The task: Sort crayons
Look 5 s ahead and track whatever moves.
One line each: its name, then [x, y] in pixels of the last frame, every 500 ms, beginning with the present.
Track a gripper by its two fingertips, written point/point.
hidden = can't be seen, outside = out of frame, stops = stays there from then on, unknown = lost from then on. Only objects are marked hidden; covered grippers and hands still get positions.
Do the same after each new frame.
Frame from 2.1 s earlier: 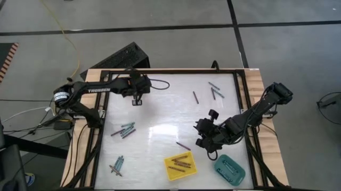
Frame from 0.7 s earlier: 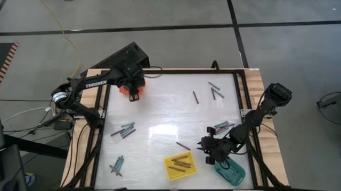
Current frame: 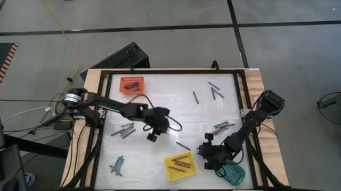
purple crayon: [183, 146] [183, 146] [183, 146] [183, 146] [183, 146] hidden hidden hidden hidden [132, 84] [132, 84]
left gripper: [168, 128]/[165, 134] [176, 137]/[173, 142] [180, 140]/[176, 145] [181, 142]/[178, 147] [177, 137]/[175, 140] [165, 122]/[164, 124] [152, 106]/[152, 108] [140, 91]/[140, 93] [132, 84]/[132, 85] [132, 83]/[133, 86] [134, 86]/[135, 91]
right gripper: [197, 148]/[197, 153] [195, 150]/[195, 154] [192, 150]/[193, 155] [190, 150]/[191, 155] [190, 149]/[191, 153] [192, 146]/[193, 149] [195, 144]/[195, 146] [196, 142]/[196, 144] [196, 143]/[196, 144] [197, 143]/[197, 145] [195, 138]/[195, 140]

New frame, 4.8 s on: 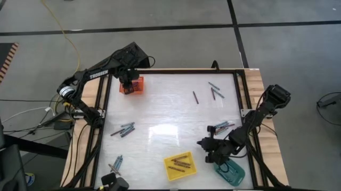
purple crayon: [196, 97] [196, 97] [196, 97] [196, 97] hidden hidden hidden hidden hidden hidden [177, 120]
left gripper: [132, 82]/[133, 87] [137, 93]/[137, 98] [142, 105]/[141, 108] [149, 132]/[147, 136] [156, 143]/[153, 148] [156, 144]/[153, 149] [157, 144]/[154, 149] [158, 143]/[155, 148] [162, 134]/[160, 139] [166, 125]/[165, 130] [170, 118]/[169, 123]
right gripper: [197, 142]/[197, 144] [193, 132]/[193, 134] [190, 122]/[189, 125] [196, 102]/[192, 105] [197, 98]/[192, 101] [197, 98]/[193, 100] [197, 97]/[194, 99] [195, 99]/[193, 100] [189, 106]/[188, 107] [183, 113]/[183, 115] [177, 119]/[177, 121]

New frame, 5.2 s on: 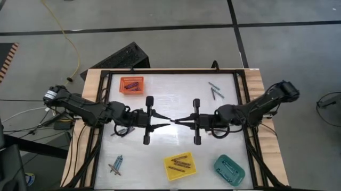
left gripper: [171, 119]/[170, 124] [172, 121]/[171, 127] [171, 123]/[170, 126] [163, 115]/[163, 118] [153, 105]/[152, 107] [142, 95]/[142, 96] [138, 90]/[138, 91] [135, 87]/[135, 88] [134, 85]/[135, 88] [135, 84]/[135, 89] [139, 90]/[139, 95]
right gripper: [174, 120]/[174, 123] [168, 122]/[168, 124] [169, 122]/[169, 125] [173, 120]/[172, 124] [178, 117]/[177, 123] [183, 114]/[181, 122] [188, 116]/[185, 124] [192, 119]/[189, 127] [199, 119]/[196, 125] [207, 117]/[204, 123] [208, 117]/[205, 123]

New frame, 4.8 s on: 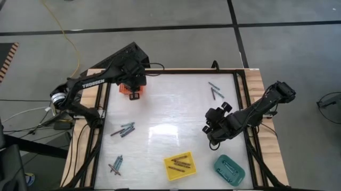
left gripper: [137, 85]/[137, 91] [142, 100]/[142, 104] [144, 116]/[143, 120] [147, 132]/[145, 136] [156, 143]/[153, 148] [165, 146]/[162, 151] [167, 148]/[164, 153] stops
right gripper: [208, 117]/[205, 123] [208, 117]/[205, 123] [208, 120]/[205, 126] [210, 125]/[208, 131] [213, 128]/[212, 134] [212, 124]/[212, 129] [211, 107]/[213, 112] [212, 93]/[212, 97] [214, 86]/[211, 90] [215, 84]/[212, 88] [215, 84]/[212, 87]

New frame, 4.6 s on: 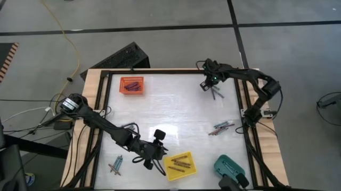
teal crayon: [214, 86] [214, 86] [214, 86] hidden hidden [214, 114] [207, 126] [204, 135] [205, 141] hidden hidden
left gripper: [169, 151]/[167, 154] [168, 150]/[166, 154] [167, 149]/[165, 153] [168, 149]/[166, 153] [169, 150]/[167, 153] [169, 150]/[167, 153] [169, 150]/[167, 153] [170, 149]/[167, 153] [171, 147]/[169, 151] [173, 145]/[171, 149] [176, 144]/[174, 148]
right gripper: [215, 83]/[212, 88] [215, 84]/[212, 87] [215, 85]/[213, 88] [216, 93]/[215, 95] [218, 100]/[216, 102] [214, 113]/[213, 114] [207, 125]/[206, 127] [205, 134]/[204, 135] [206, 140]/[204, 141] [209, 148]/[208, 150] [215, 158]/[213, 159]

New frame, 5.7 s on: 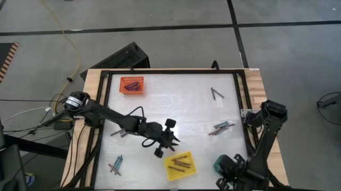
right gripper: [222, 171]/[221, 172] [224, 171]/[222, 173] [225, 170]/[221, 173] [224, 167]/[220, 170] [220, 151]/[217, 155] [213, 133]/[210, 137] [208, 114]/[205, 118] [208, 99]/[205, 102] [214, 92]/[210, 95] [220, 90]/[216, 94] [222, 91]/[218, 94]

